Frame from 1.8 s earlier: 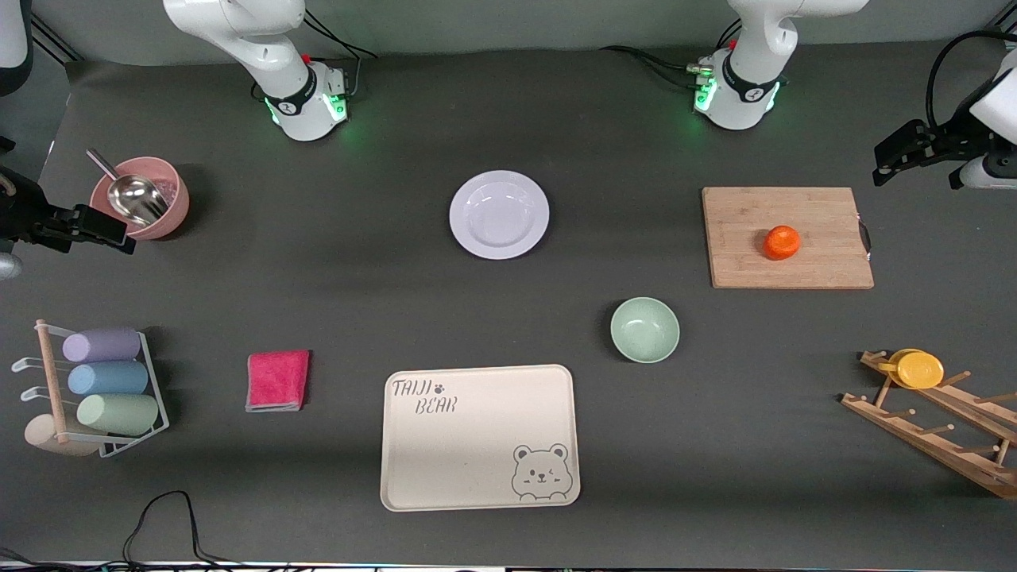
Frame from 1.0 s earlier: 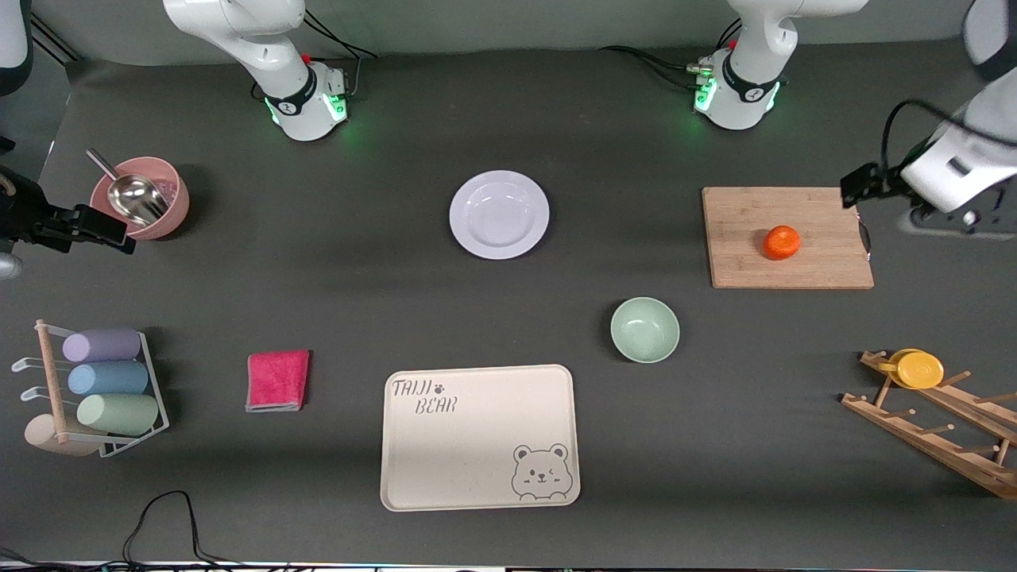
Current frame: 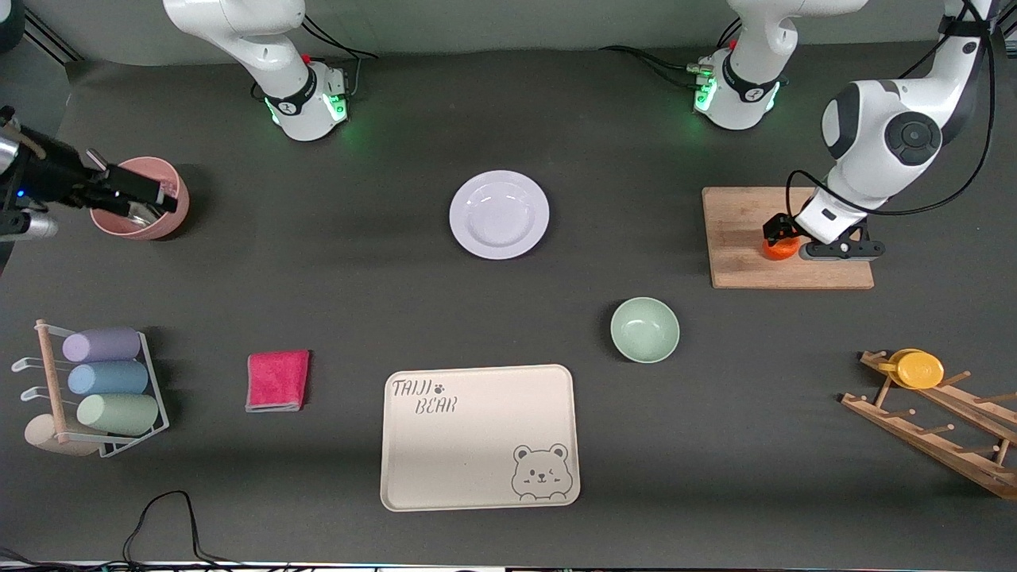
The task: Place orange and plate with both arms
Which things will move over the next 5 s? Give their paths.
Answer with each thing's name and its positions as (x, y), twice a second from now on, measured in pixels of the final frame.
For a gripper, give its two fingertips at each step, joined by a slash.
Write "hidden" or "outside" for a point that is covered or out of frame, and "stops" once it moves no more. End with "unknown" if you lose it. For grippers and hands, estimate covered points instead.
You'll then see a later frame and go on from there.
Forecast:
orange: (780, 243) (780, 243) (780, 243) (779, 243) (784, 239) (709, 203) (593, 173) (542, 185) (505, 195) (499, 199) (500, 205)
robot's left gripper: (772, 243)/(817, 242) (761, 248)/(804, 247) (756, 245)/(796, 244) (759, 243)/(790, 242) (768, 240)/(803, 240) (698, 202)/(735, 202) (572, 172)/(608, 166) (517, 188)/(550, 179) (490, 201)/(519, 192) (484, 206)/(511, 195) (485, 211)/(512, 200)
robot's right gripper: (132, 211)/(176, 207) (199, 169)/(222, 155) (237, 146)/(239, 117) (258, 143)/(250, 112) (260, 142)/(252, 112) (265, 145)/(254, 117) (266, 146)/(256, 120) (267, 149)/(256, 123) (266, 156)/(256, 132) (278, 183)/(273, 158) (310, 219)/(307, 196)

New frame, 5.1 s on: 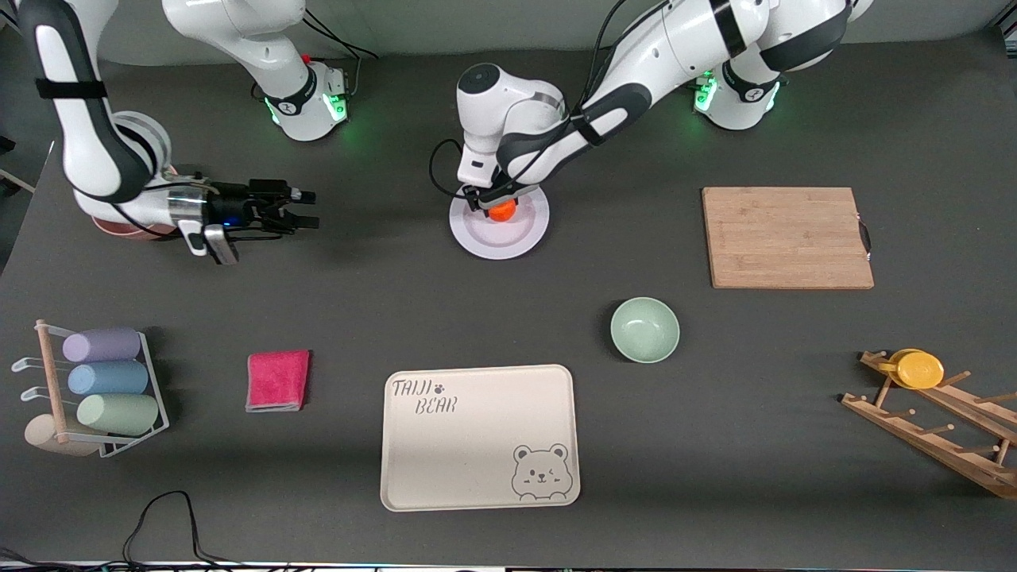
robot's left gripper: (486, 213)/(512, 202) (478, 221)/(513, 205) (482, 241)/(518, 224) (508, 279)/(550, 261) (568, 304)/(617, 293) (714, 299)/(775, 302) (870, 264)/(942, 261) (871, 225)/(941, 223) (861, 224)/(929, 223) (872, 208)/(940, 206) (887, 204)/(954, 200)
robot's right gripper: (320, 222)/(317, 199) (354, 234)/(351, 212) (370, 235)/(368, 214) (387, 234)/(386, 218) (418, 233)/(420, 219) (449, 227)/(453, 214) stops

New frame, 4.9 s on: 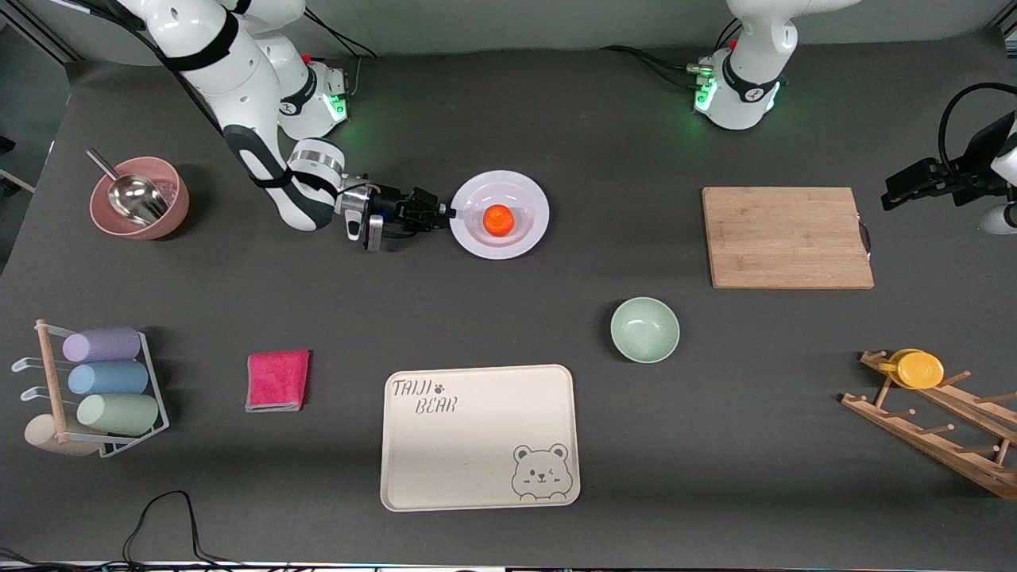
orange: (499, 221) (499, 221) (507, 212) (508, 213) (500, 224) (491, 237) (483, 260) (480, 334) (477, 407) (470, 431) (472, 440)
lavender plate: (499, 214) (499, 214) (502, 213) (502, 214) (493, 226) (484, 238) (476, 261) (472, 331) (469, 401) (464, 424) (463, 435)
robot's right gripper: (452, 223)/(456, 214) (458, 218)/(461, 210) (460, 214)/(461, 213) (461, 215)/(462, 214) (461, 225)/(461, 224) (458, 222)/(458, 222) (429, 253)/(429, 253) (417, 334)/(417, 334) (418, 396)/(418, 395) (414, 419)/(414, 419) (414, 429)/(414, 429)

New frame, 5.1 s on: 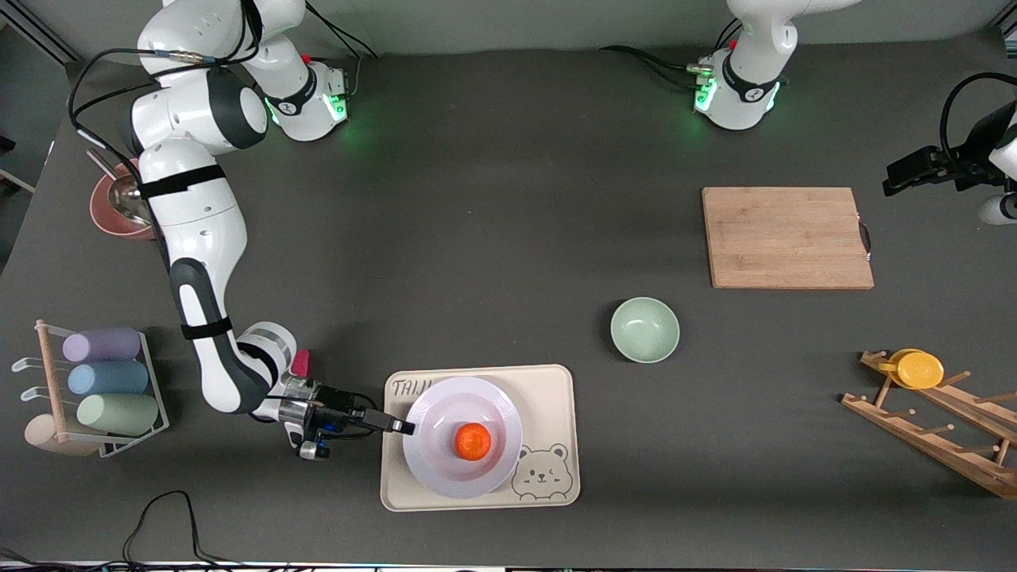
robot's left gripper: (888, 190)/(956, 185) (887, 190)/(955, 185) (888, 191)/(955, 186) (888, 191)/(955, 187) (889, 193)/(957, 189) (900, 195)/(970, 190) (908, 196)/(979, 190) (926, 194)/(997, 186) (934, 187)/(1005, 179) (931, 192)/(1002, 184) (921, 201)/(990, 192)
robot's right gripper: (415, 430)/(415, 430) (422, 431)/(422, 431) (422, 431)/(422, 430) (417, 433)/(418, 429) (412, 434)/(414, 427) (395, 436)/(398, 431) (383, 437)/(385, 438) (327, 399)/(338, 398) (219, 332)/(249, 324) (118, 270)/(167, 264) (69, 258)/(127, 258)

